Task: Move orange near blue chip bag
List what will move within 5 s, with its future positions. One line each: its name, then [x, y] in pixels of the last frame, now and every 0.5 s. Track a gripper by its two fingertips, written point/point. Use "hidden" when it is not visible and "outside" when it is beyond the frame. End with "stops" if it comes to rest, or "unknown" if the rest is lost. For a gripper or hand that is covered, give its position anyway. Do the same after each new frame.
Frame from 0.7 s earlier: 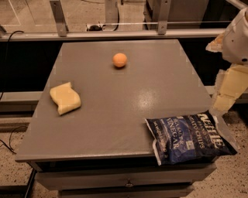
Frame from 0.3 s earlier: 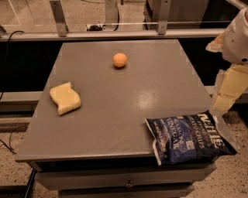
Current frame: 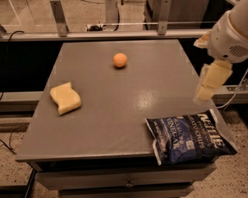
orange fruit: [120, 60] [120, 60] [120, 60] [120, 60] [120, 60] [120, 60] [120, 60] [120, 60] [122, 60] [127, 61] [136, 69]
robot gripper: [200, 102]/[195, 44] [170, 89]/[173, 41] [151, 80]/[157, 41] [137, 74]/[144, 43] [124, 67]/[131, 45] [116, 68]/[123, 45] [109, 70]/[116, 47] [110, 65]/[114, 52] [112, 63]/[116, 54] [117, 64]/[121, 55] [126, 72]/[130, 61]

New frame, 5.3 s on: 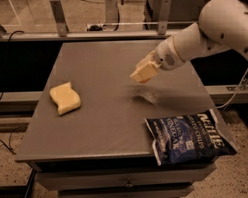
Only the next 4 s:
orange fruit: [143, 75] [151, 86] [156, 94] [157, 99] hidden hidden [161, 104] stops
robot gripper: [133, 78]/[136, 67] [140, 89]/[144, 77] [145, 98]/[148, 85] [147, 105]/[151, 89] [147, 111]/[156, 85] [149, 115]/[162, 81] [153, 113]/[170, 79] [176, 101]/[186, 67] [190, 86]/[193, 49]

